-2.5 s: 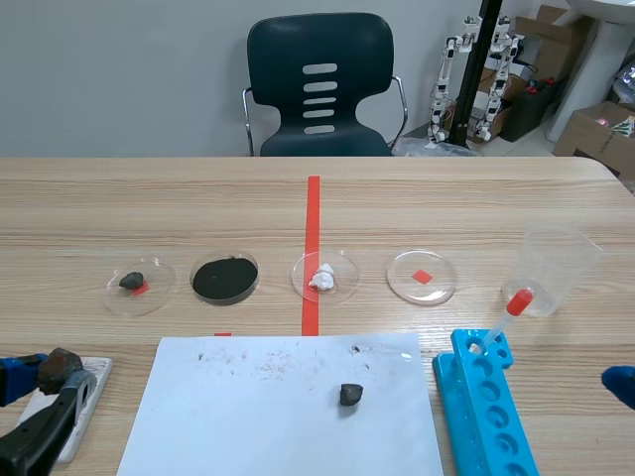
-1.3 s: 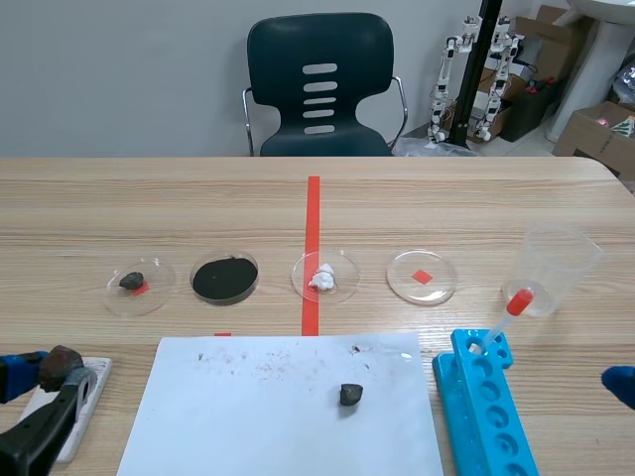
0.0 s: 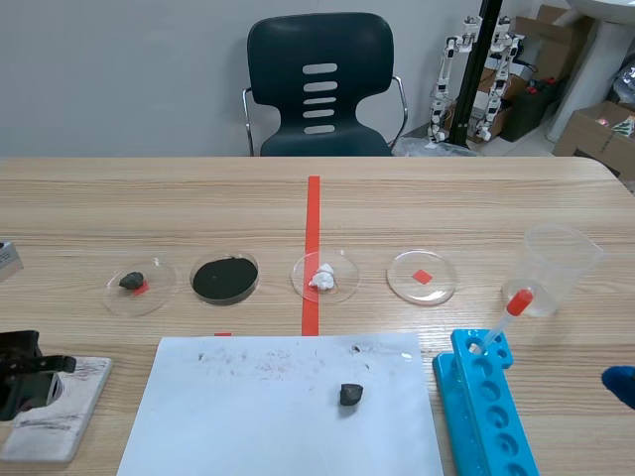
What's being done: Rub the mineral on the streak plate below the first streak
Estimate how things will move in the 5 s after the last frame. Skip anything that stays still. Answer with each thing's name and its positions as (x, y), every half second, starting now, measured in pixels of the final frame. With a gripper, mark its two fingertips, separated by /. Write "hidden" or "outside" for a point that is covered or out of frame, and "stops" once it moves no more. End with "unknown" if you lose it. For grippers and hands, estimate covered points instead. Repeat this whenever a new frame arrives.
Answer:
robot's left gripper: (30, 393)/(49, 390) (27, 408)/(46, 405) (35, 424)/(53, 420) (42, 422)/(60, 419) (58, 413)/(75, 411) (47, 412)/(64, 410) (44, 418)/(61, 416) (47, 416)/(65, 414) (41, 417)/(59, 415) (33, 414)/(51, 412) (55, 416)/(72, 414)

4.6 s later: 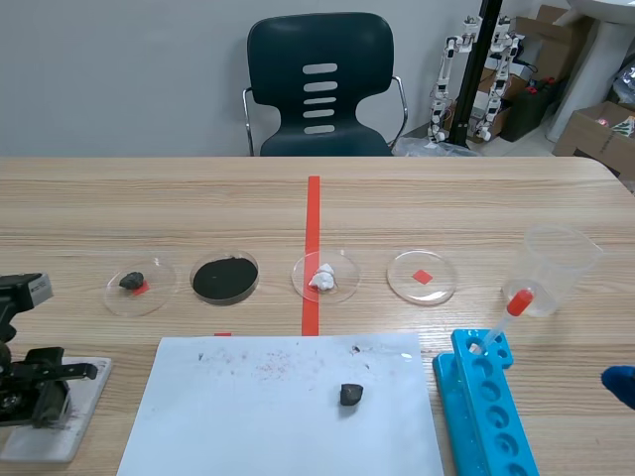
dark reddish-brown mineral: hidden hidden hidden hidden hidden (115, 344) (177, 331) (224, 301) (236, 293) stops
robot's left gripper: (46, 413)/(63, 411) (46, 418)/(63, 416) outside/(19, 422) (24, 316)/(44, 317) (57, 306)/(78, 310) (104, 345)/(125, 348) (176, 336)/(196, 340) (228, 300)/(247, 305) (231, 294)/(250, 299) stops

